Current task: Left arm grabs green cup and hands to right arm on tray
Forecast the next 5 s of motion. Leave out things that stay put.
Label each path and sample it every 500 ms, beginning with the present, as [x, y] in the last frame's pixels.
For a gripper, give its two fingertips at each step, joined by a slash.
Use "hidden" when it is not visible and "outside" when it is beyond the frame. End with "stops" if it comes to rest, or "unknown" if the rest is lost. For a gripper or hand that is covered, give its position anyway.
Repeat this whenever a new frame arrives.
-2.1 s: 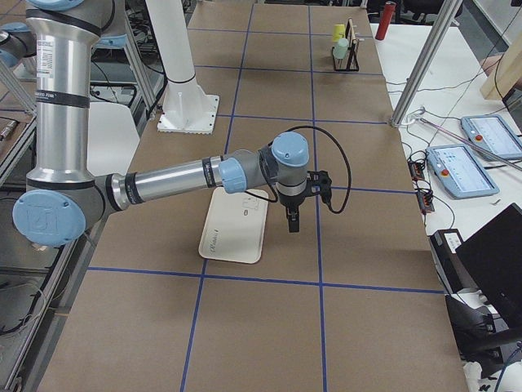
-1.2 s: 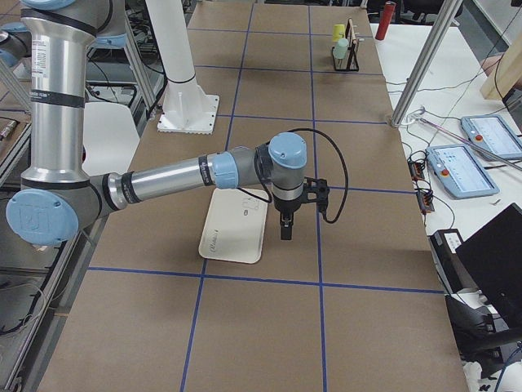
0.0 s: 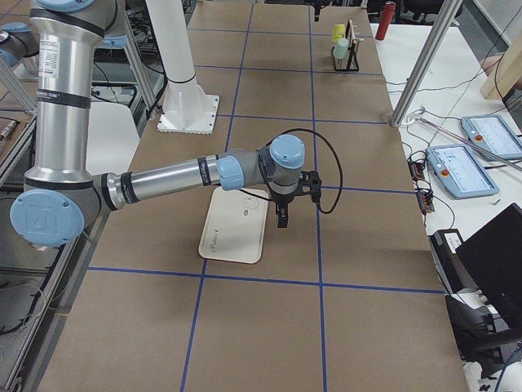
pale green cup: [341, 49] [341, 49] [341, 49] [341, 49] [341, 49] [335, 43] [327, 36] [320, 28] [312, 31] [304, 36] [296, 41]
robot's left gripper: [314, 15]/[313, 23] [325, 29]/[324, 39] [334, 35]/[332, 47] [340, 39]/[337, 52] [342, 41]/[340, 53] [344, 34]/[342, 43] [340, 23]/[338, 32] [325, 21]/[325, 28] [305, 21]/[307, 22] [299, 33]/[302, 30] [296, 41]/[299, 34]
robot's right gripper: [278, 199]/[281, 224] [278, 198]/[281, 223] [278, 199]/[281, 224] [279, 201]/[281, 225] [279, 202]/[281, 227] [280, 201]/[282, 226] [282, 197]/[285, 221] [296, 174]/[298, 197] [306, 141]/[307, 163] [305, 123]/[306, 144] [301, 103]/[301, 125]

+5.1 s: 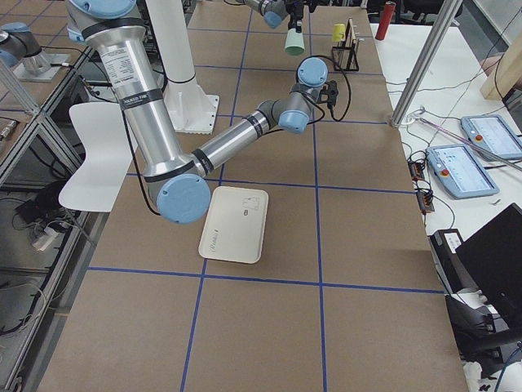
pale green cup: [294, 42] [287, 40] [280, 37] [278, 35] [277, 34] [277, 36] [277, 41] [275, 45] [273, 47] [272, 52] [272, 74]
robot's left gripper: [294, 43]/[298, 34] [285, 45]/[290, 35] [278, 39]/[285, 28] [277, 34]/[286, 22] [275, 36]/[284, 24] [275, 39]/[284, 27] [275, 44]/[285, 32] [272, 48]/[281, 37] [268, 52]/[278, 41] [267, 52]/[279, 38] [274, 47]/[287, 29]
robot's right gripper: [300, 98]/[299, 120] [298, 77]/[294, 100] [289, 58]/[282, 81] [281, 50]/[273, 70] [280, 50]/[271, 69] [278, 50]/[269, 68] [274, 49]/[266, 67] [273, 49]/[266, 64] [270, 54]/[268, 58] [269, 56]/[269, 57] [270, 62]/[270, 63]

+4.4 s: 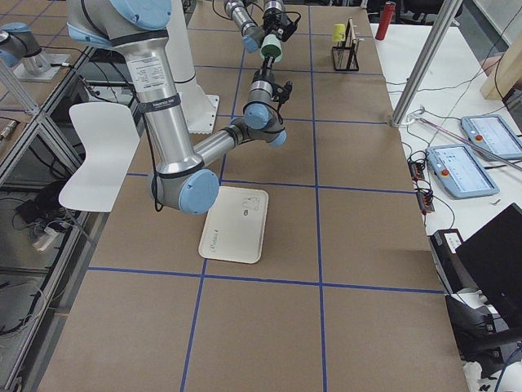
pale green cup: [272, 48] [272, 70] [273, 92] [265, 142] [255, 184] [244, 205] [238, 216] stops
robot's left gripper: [267, 52]/[278, 40] [272, 48]/[286, 31] [287, 44]/[300, 27] [292, 50]/[305, 35] [292, 52]/[306, 38] [292, 52]/[306, 39] [292, 52]/[306, 39] [292, 53]/[306, 40] [293, 52]/[308, 40] [310, 37]/[321, 25] [324, 13]/[332, 7]
robot's right gripper: [269, 56]/[269, 57] [270, 59]/[269, 60] [272, 100]/[271, 101] [266, 157]/[266, 158] [258, 198]/[258, 199] [250, 211]/[250, 212] [239, 223]/[239, 223] [236, 227]/[236, 228] [239, 216]/[237, 228] [254, 202]/[250, 228] [269, 206]/[265, 232]

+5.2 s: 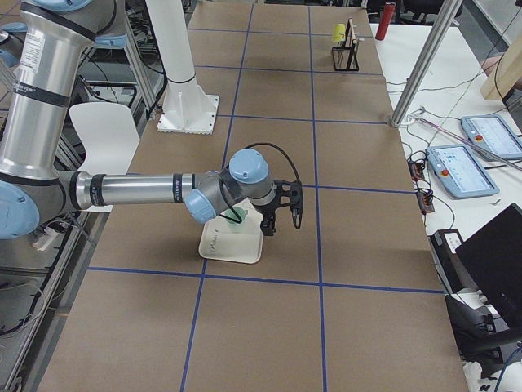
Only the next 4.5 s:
robot's left gripper: [324, 6]/[329, 4] outside/[312, 5] outside/[286, 6] outside/[272, 2] outside/[274, 1] outside outside stops
robot's right gripper: [277, 204]/[274, 230] [278, 202]/[276, 228] [278, 202]/[277, 227] [281, 207]/[282, 232] [281, 212]/[283, 238] [293, 201]/[296, 226] [305, 197]/[309, 221] [305, 195]/[309, 219] [304, 196]/[308, 221] [301, 198]/[306, 223]

